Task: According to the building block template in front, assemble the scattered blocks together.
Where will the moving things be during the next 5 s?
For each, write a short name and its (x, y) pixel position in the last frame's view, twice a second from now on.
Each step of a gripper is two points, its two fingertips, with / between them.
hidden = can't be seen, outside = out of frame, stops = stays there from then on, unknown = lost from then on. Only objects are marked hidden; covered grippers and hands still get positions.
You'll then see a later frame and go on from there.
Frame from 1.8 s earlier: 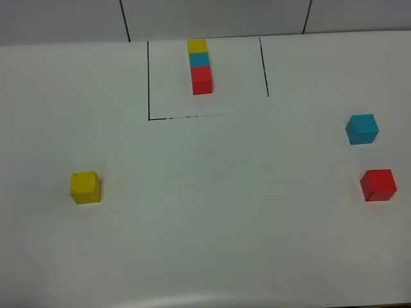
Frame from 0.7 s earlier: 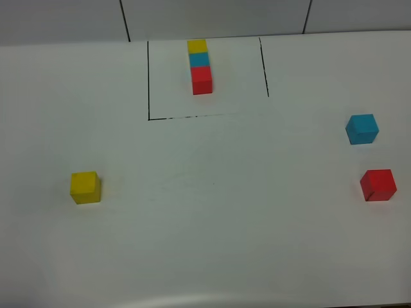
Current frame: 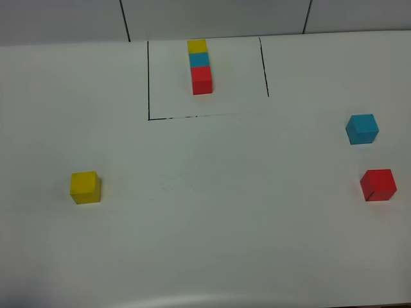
yellow cube: (85, 187) (85, 187) (85, 187) (85, 187) (85, 187) (85, 187) (85, 187) (90, 173) (96, 158) (146, 148) (176, 141)
left gripper: outside (27, 222)/(0, 231) (48, 203)/(6, 209) (78, 188)/(27, 188) (88, 184)/(36, 185) (96, 190)/(45, 194) (107, 187)/(58, 191) (109, 175)/(72, 171) (110, 163)/(86, 150) (154, 156)/(140, 141) (181, 154)/(174, 135)

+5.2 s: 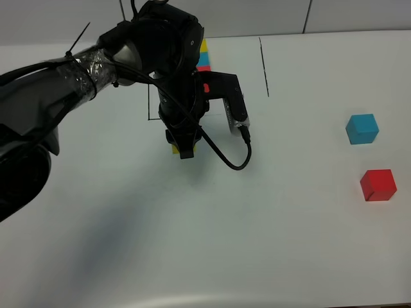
yellow cube: (183, 139) (196, 144) (196, 151) stops
left gripper: (187, 154)/(182, 133) (199, 158)/(195, 138) (200, 166)/(196, 144) (200, 164)/(194, 139) (200, 150)/(190, 131) (178, 131)/(159, 115) (100, 96)/(57, 80) outside outside outside outside

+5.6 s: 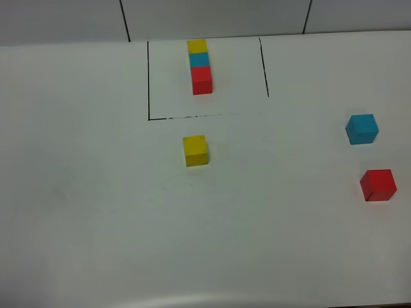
right gripper: outside outside outside outside outside outside outside outside (381, 125)/(410, 122) (370, 123)/(410, 120) (358, 129)/(408, 124)

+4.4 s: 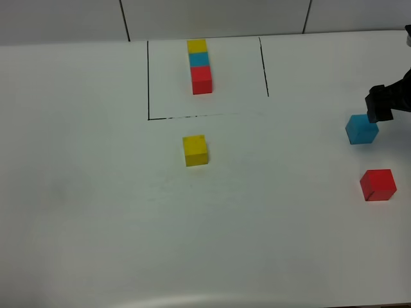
blue cube: (362, 129) (362, 129) (362, 129) (362, 129) (367, 129) (300, 134) (254, 139) (229, 144) (225, 146) (223, 148) (218, 150)
right gripper: (372, 121)/(410, 119) (361, 129)/(410, 124) (344, 129)/(400, 121) (339, 139)/(387, 133) (359, 140)/(383, 135) (305, 153)/(307, 133) (268, 158)/(260, 134) (245, 160)/(237, 137) (239, 164)/(232, 140) (236, 167)/(229, 143) (231, 169)/(225, 145)

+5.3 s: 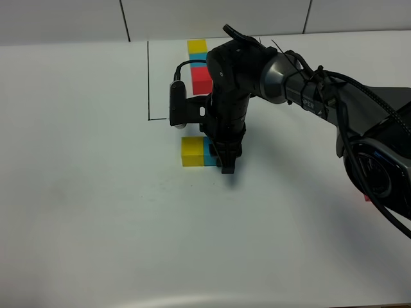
red cube: (378, 185) (378, 185) (378, 185) (378, 185) (378, 185) (378, 185) (378, 185) (378, 186) (352, 177) (269, 145) (245, 143)
right gripper: (227, 171)/(222, 146) (227, 171)/(222, 146) (227, 170)/(222, 146) (229, 168)/(222, 142) (249, 158)/(252, 140) (312, 172)/(343, 161) (354, 188)/(405, 180) (359, 191)/(399, 184) (348, 189)/(363, 175) (280, 167)/(274, 141) (255, 162)/(250, 138)

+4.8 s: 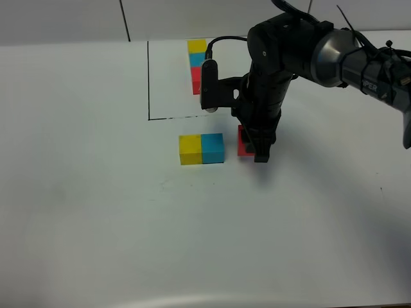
red cube: (250, 141) (240, 146) (236, 146) stops
right gripper: (260, 160)/(254, 136) (250, 164)/(245, 141) (246, 164)/(241, 141) (246, 164)/(241, 141) (244, 166)/(239, 142) (244, 168)/(239, 142) (253, 175)/(247, 147) (290, 191)/(282, 166) (324, 204)/(313, 182) (349, 211)/(330, 185) (315, 200)/(304, 179)

